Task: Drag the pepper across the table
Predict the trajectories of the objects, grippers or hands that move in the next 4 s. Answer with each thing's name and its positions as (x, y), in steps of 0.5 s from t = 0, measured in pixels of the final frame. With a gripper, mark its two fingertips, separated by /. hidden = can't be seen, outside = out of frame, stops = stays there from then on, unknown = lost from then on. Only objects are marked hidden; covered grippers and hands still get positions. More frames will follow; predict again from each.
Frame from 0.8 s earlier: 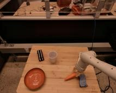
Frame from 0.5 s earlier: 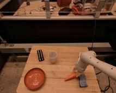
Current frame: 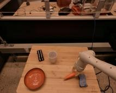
orange carrot-shaped pepper: (70, 76) (68, 74) (67, 72) (66, 70) (66, 69) (66, 66) (65, 64) (65, 63) (64, 61)
robot's right gripper: (74, 73)/(73, 71) (71, 70)/(71, 69) (70, 68)/(69, 68) (69, 67)/(69, 67) (69, 66)/(68, 65) (69, 63)/(68, 63) (68, 62)/(68, 61) (67, 59)/(67, 59) (67, 57)/(67, 57)

